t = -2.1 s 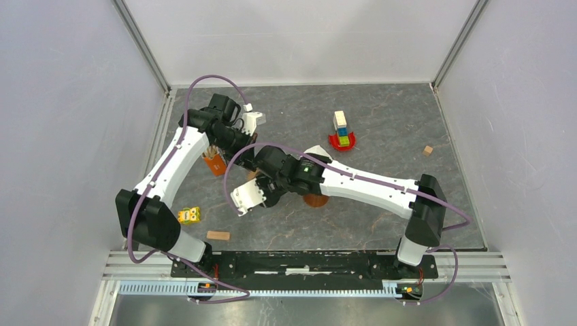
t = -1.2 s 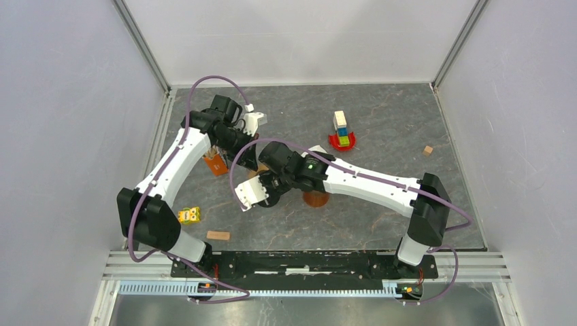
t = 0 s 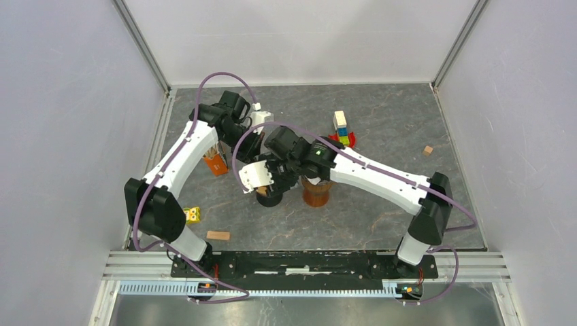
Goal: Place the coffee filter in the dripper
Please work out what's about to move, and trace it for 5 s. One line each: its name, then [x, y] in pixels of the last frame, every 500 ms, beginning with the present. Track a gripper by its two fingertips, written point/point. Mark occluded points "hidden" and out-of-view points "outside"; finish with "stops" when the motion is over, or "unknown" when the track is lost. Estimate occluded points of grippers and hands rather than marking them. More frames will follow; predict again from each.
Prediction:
white paper coffee filter: [210, 144] [210, 144] [210, 144] [210, 144] [210, 144] [210, 144] [210, 144] [210, 143] [220, 147] [243, 157] [265, 166]
robot's left gripper: [259, 168]/[259, 168] [251, 167]/[255, 169] [235, 146]/[249, 152] [206, 136]/[213, 138] [201, 135]/[206, 136] [203, 137]/[207, 137] [205, 137]/[205, 137] [204, 134]/[204, 134] [199, 123]/[199, 123] [210, 132]/[210, 132] [244, 163]/[244, 163]
robot's right gripper: [279, 183]/[272, 164] [281, 178]/[275, 158] [284, 179]/[279, 158] [289, 183]/[284, 162] [289, 183]/[284, 163] [289, 183]/[284, 163] [290, 185]/[284, 165] [290, 185]/[284, 165] [289, 184]/[284, 163] [280, 155]/[281, 129] [287, 169]/[285, 138]

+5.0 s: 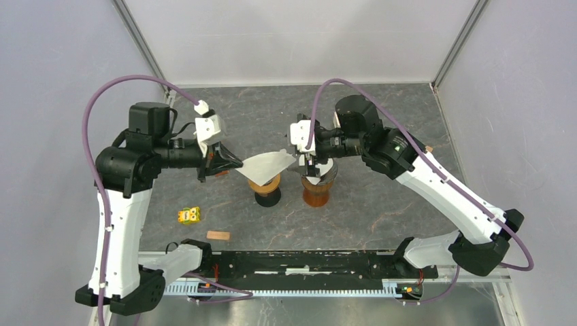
white paper coffee filter: [265, 167] [273, 176] [275, 178] [275, 180] [275, 180] [275, 179] [277, 176] [281, 175] [282, 172] [282, 169] [278, 153]
robot's left gripper: [243, 163]/[243, 163] [255, 172]/[255, 172] [256, 174]/[256, 174] [257, 175]/[257, 175] [257, 175]/[257, 175] [257, 174]/[257, 174] [259, 170]/[259, 170] [264, 169]/[264, 169] [264, 165]/[264, 165] [265, 165]/[265, 165] [258, 134]/[265, 151]
robot's right gripper: [287, 168]/[285, 137] [299, 177]/[294, 148] [303, 173]/[299, 148] [298, 170]/[294, 152] [297, 169]/[293, 153] [294, 171]/[291, 157] [290, 174]/[287, 164] [284, 171]/[282, 167] [284, 171]/[283, 168] [281, 170]/[281, 168] [282, 146]/[282, 146]

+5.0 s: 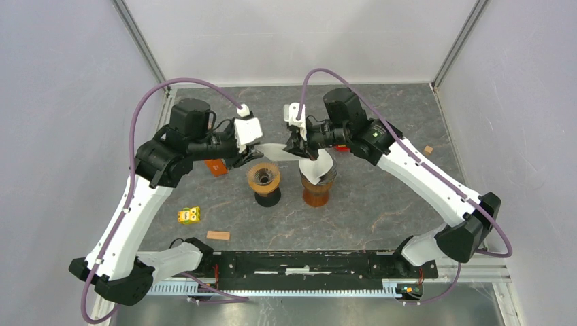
white paper coffee filter: [278, 152] [296, 97] [293, 93] [291, 94] [290, 99] [289, 105] [288, 111] [288, 115] [288, 115] [288, 120] [288, 121]
robot's left gripper: [261, 143]/[264, 154] [264, 101]/[284, 113] [283, 101]/[300, 101] [288, 102]/[302, 101] [289, 100]/[296, 99] [287, 106]/[294, 105] [291, 108]/[293, 108] [291, 110]/[291, 110] [286, 112]/[286, 112] stops
robot's right gripper: [281, 152]/[281, 152] [300, 102]/[300, 102] [303, 98]/[303, 98] [302, 100]/[302, 100] [302, 102]/[302, 102] [303, 103]/[303, 103] [300, 106]/[300, 106] [303, 104]/[303, 104] [305, 102]/[305, 102] [298, 108]/[303, 104] [293, 113]/[298, 108]

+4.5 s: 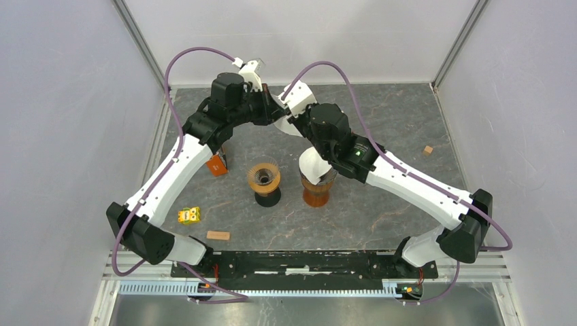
white paper coffee filter: [288, 121] [288, 121] [288, 121] [288, 120] [288, 120] [288, 123] [281, 131] [272, 142] [265, 151] [263, 155] [261, 159]
robot's left gripper: [285, 112]/[285, 112] [286, 113]/[286, 113] [286, 114]/[286, 114] [282, 116]/[293, 118] [291, 118]/[292, 118] [288, 122]/[288, 122] [281, 127]/[281, 127] [269, 140]/[269, 140] [263, 153]/[263, 153] [264, 155]/[264, 155] [258, 160]/[258, 160]
robot's right gripper: [297, 108]/[303, 104] [293, 113]/[298, 109] [299, 110]/[300, 110] [300, 106]/[300, 106] [301, 107]/[301, 107] [300, 108]/[304, 105] [286, 120]/[304, 105] [290, 153]/[295, 121] [270, 198]/[258, 168] [269, 194]/[257, 170] [272, 186]/[261, 167]

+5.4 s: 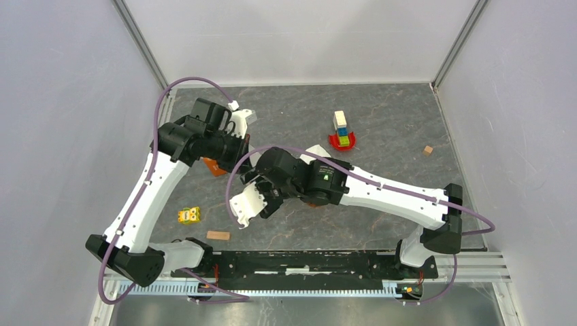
robot's left gripper: [253, 172]/[253, 172] [252, 174]/[252, 174] [253, 179]/[253, 179] [253, 177]/[253, 177] [256, 176]/[256, 176] [255, 175]/[257, 175] [251, 168]/[257, 168] [240, 161]/[249, 163] stops
robot's right gripper: [267, 188]/[256, 168] [273, 178]/[265, 160] [272, 180]/[265, 163] [273, 186]/[264, 168] [272, 189]/[263, 170] [273, 191]/[263, 173] stops

